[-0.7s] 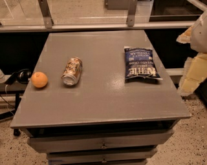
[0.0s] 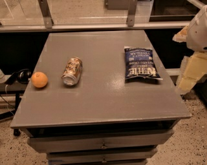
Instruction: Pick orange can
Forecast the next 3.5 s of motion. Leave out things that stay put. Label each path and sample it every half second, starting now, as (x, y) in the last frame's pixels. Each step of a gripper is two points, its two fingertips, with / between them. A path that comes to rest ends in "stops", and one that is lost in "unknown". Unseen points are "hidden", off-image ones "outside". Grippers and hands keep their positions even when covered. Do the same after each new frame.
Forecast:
orange can: (72, 71) (72, 71) (72, 71) (72, 71) (72, 71) (71, 71) (68, 70) (65, 70)
robot gripper: (173, 39)/(180, 93) (135, 40)/(149, 87) (108, 38)/(126, 81) (87, 37)/(110, 77) (70, 39)/(97, 77) (59, 43)/(87, 77) (60, 51)/(82, 76) (61, 59)/(76, 75)

